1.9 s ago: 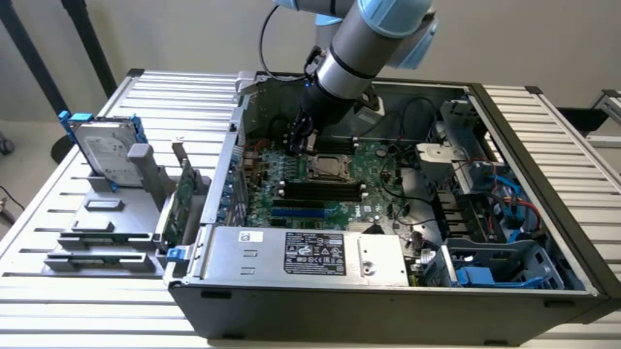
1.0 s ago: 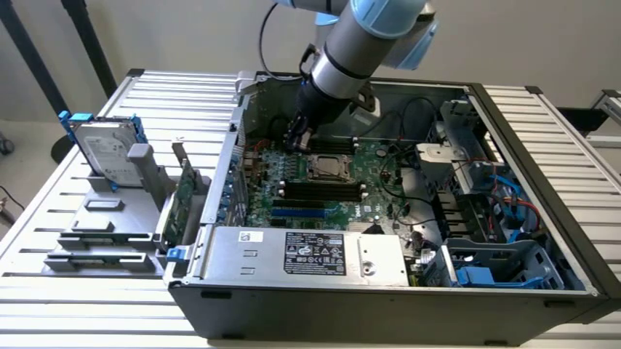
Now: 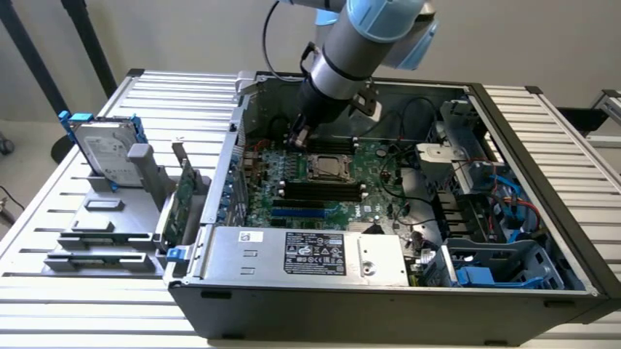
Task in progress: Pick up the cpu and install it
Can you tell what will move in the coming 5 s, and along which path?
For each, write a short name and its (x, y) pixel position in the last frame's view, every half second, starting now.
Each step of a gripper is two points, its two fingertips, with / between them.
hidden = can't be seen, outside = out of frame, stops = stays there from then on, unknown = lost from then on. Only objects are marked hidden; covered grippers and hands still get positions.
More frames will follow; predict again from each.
gripper: (292, 150)/(292, 150) (294, 148)/(294, 148) (294, 143)/(295, 143) (294, 139)/(295, 139) (295, 140)/(295, 140) (287, 140)/(287, 140) (282, 140)/(282, 139) stops

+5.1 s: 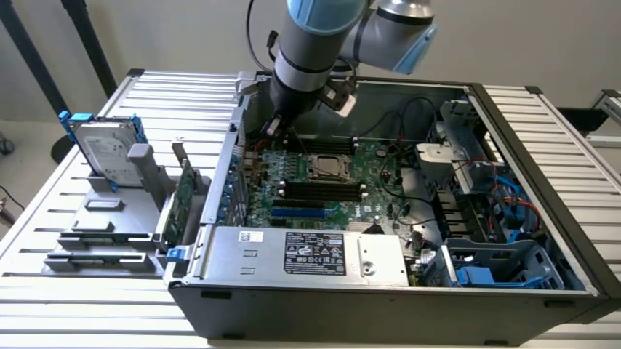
metal CPU socket lever: (300, 142) (300, 142) (300, 142) (302, 142) (303, 141) (305, 141) (307, 140) (310, 140) (318, 142) stops
gripper: (282, 137)/(282, 137) (284, 137)/(284, 137) (286, 136)/(286, 136) (289, 134)/(289, 134) (291, 133)/(291, 133) (295, 133)/(295, 133) (300, 133)/(300, 133) (304, 133)/(304, 133) (309, 133)/(309, 132) (314, 134)/(314, 134) (316, 137)/(316, 137)

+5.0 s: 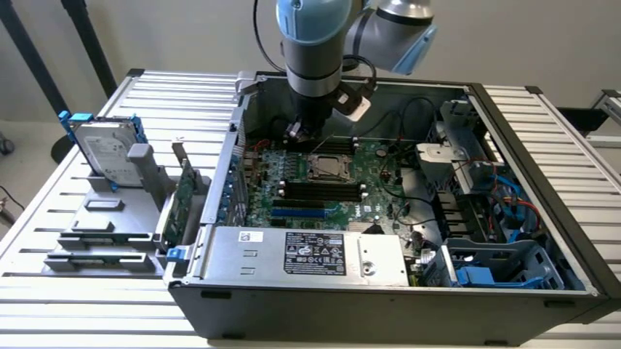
gripper: (316, 137)/(316, 137) (316, 142)/(316, 141) (315, 145)/(315, 145) (314, 147)/(314, 147) (314, 149)/(314, 149) stops

